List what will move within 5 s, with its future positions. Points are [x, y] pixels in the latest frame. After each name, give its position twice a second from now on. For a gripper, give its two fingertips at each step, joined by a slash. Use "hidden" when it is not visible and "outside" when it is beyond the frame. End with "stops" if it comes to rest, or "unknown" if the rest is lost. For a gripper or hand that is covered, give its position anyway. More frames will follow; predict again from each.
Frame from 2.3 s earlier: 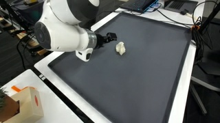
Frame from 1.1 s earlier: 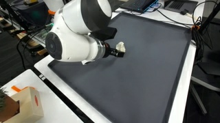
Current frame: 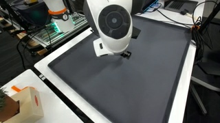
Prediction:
gripper: [110, 49]/[123, 56] [112, 47]/[125, 54] [115, 46]/[128, 52] [119, 44]/[131, 49] [122, 43]/[132, 47] [124, 42]/[133, 45] [123, 40]/[131, 42] [122, 39]/[128, 40] [121, 38]/[126, 38] [120, 39]/[122, 38] [119, 39]/[120, 37]

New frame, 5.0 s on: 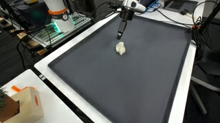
gripper: [119, 39]/[120, 37] [119, 40]/[120, 35] [120, 38]/[119, 30] [122, 34]/[119, 25] [126, 27]/[120, 19] [129, 23]/[122, 14] [129, 29]/[122, 21] [128, 42]/[122, 33] [126, 47]/[121, 38] [124, 50]/[119, 40] [124, 51]/[119, 42]

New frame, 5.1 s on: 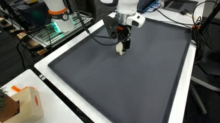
gripper: [124, 51]/[119, 42] [123, 51]/[120, 46] [122, 50]/[121, 48] [122, 49]/[121, 48] [123, 51]/[120, 46] [124, 52]/[120, 43] [128, 45]/[124, 37] [131, 31]/[128, 24] [128, 23]/[130, 12] [115, 30]/[124, 15] [109, 39]/[119, 24]

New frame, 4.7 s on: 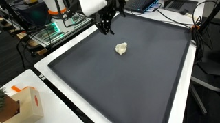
gripper: [113, 34]/[123, 18] [106, 44]/[116, 31] [103, 49]/[114, 38] [102, 51]/[114, 42] [102, 53]/[115, 46] [105, 55]/[119, 49] [108, 56]/[122, 50] [113, 56]/[125, 51] [117, 56]/[128, 51] [123, 53]/[131, 48] [129, 52]/[135, 47]

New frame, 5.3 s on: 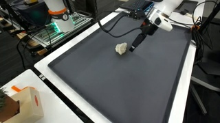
gripper: [131, 51]/[135, 47] [131, 49]/[134, 46] [130, 46]/[134, 44] [127, 44]/[132, 43] [125, 42]/[132, 42] [124, 40]/[131, 40] [124, 40]/[133, 39] [122, 39]/[132, 38] [122, 36]/[134, 34] [122, 30]/[136, 28] [123, 23]/[139, 21]

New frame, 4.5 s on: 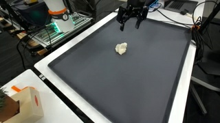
gripper: [122, 31]/[136, 29] [123, 24]/[139, 21] [122, 23]/[138, 21] [112, 31]/[127, 31] [116, 41]/[130, 40] [116, 46]/[130, 45] [115, 47]/[128, 45] [116, 48]/[126, 45] [119, 47]/[123, 47] stops

